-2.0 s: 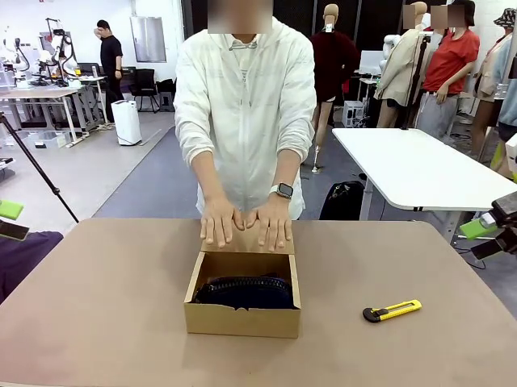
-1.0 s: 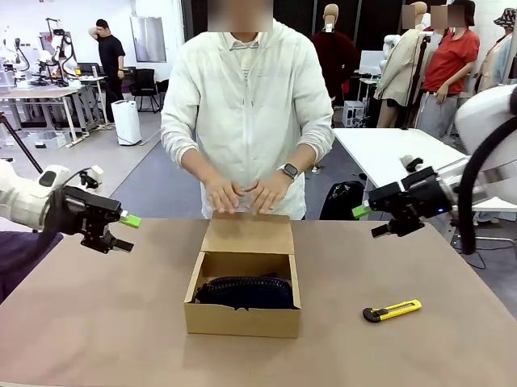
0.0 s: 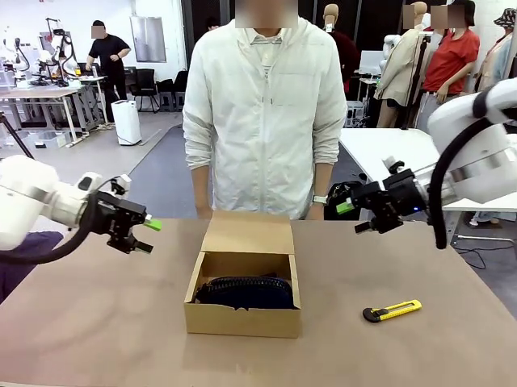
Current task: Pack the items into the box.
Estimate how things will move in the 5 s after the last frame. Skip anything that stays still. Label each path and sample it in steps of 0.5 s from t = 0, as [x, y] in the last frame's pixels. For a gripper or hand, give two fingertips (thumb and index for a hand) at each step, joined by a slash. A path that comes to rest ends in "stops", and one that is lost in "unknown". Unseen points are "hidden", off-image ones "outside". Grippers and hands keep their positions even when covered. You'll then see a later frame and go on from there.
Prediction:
brown cardboard box: [244, 277] [244, 277] [244, 277] [244, 277] [244, 274] [245, 270] [245, 263] [245, 262] [245, 260] [244, 266] [244, 279]
hand on the right: [306, 219]/[310, 231] [314, 218]/[318, 228] [316, 216]/[320, 227] [317, 216]/[321, 227] [317, 216]/[321, 227] [317, 216]/[321, 227] [317, 216]/[321, 227] [316, 216]/[320, 227] stops
robot's left gripper: [159, 229]/[150, 249] [188, 231]/[183, 252] [202, 220]/[201, 236] [209, 221]/[211, 237] [211, 220]/[213, 234] [213, 218]/[214, 228] [211, 205]/[212, 214] [209, 207]/[210, 215] [210, 208]/[211, 215] [211, 231]/[213, 229] [208, 245]/[212, 239]
robot's right gripper: [357, 231]/[340, 210] [316, 232]/[301, 211] [298, 245]/[285, 222] [285, 245]/[278, 219] [279, 242]/[275, 223] [281, 239]/[277, 222] [279, 225]/[276, 211] [280, 225]/[277, 211] [278, 226]/[275, 214] [273, 228]/[270, 226] [274, 246]/[272, 251]

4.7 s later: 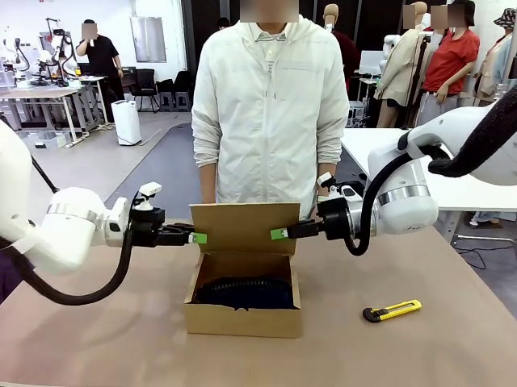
brown cardboard box: [244, 271] [243, 284] [243, 291] stops
hand on the left: [218, 217]/[214, 227] [219, 218]/[215, 227] [220, 218]/[215, 227] [220, 218]/[215, 227] [221, 218]/[216, 227] [222, 218]/[217, 227] [222, 218]/[217, 227] [224, 217]/[218, 226] [228, 207]/[225, 218] [218, 237]/[202, 252] [207, 272]/[188, 288]
hand on the right: [313, 217]/[317, 227] [312, 218]/[316, 228] [311, 219]/[315, 229] [311, 219]/[315, 229] [311, 220]/[315, 229] [312, 220]/[316, 230] [311, 220]/[315, 230] [305, 219]/[309, 228] [295, 206]/[294, 215] [290, 242]/[292, 260] [288, 281]/[291, 300]
robot's left gripper: [208, 239]/[211, 234] [207, 249]/[212, 242] [178, 257]/[187, 245] [139, 226]/[143, 214] [200, 245]/[202, 226] [202, 279]/[210, 258] [198, 270]/[206, 251] [156, 222]/[171, 221] [84, 232]/[96, 256] [79, 236]/[90, 261] [79, 236]/[91, 261]
robot's right gripper: [273, 233]/[271, 234] [274, 250]/[273, 257] [297, 255]/[297, 266] [324, 229]/[320, 236] [279, 242]/[271, 261] [285, 263]/[275, 285] [284, 254]/[275, 269] [310, 237]/[310, 226] [396, 233]/[404, 199] [410, 252]/[414, 217] [410, 250]/[415, 214]

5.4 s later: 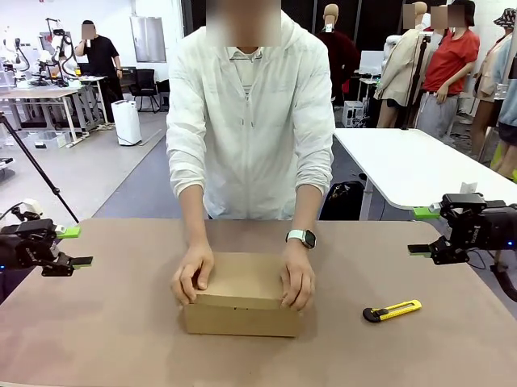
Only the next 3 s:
hand on the left: [202, 288]/[193, 299] [200, 290]/[191, 301] [199, 291]/[190, 302] [204, 271]/[195, 283] [214, 237]/[205, 249] [208, 226]/[201, 237] [197, 221]/[194, 232]
hand on the right: [284, 295]/[284, 306] [287, 291]/[286, 303] [290, 288]/[288, 300] [289, 267]/[291, 283] [284, 236]/[294, 256] [288, 226]/[296, 243] [294, 222]/[298, 233]

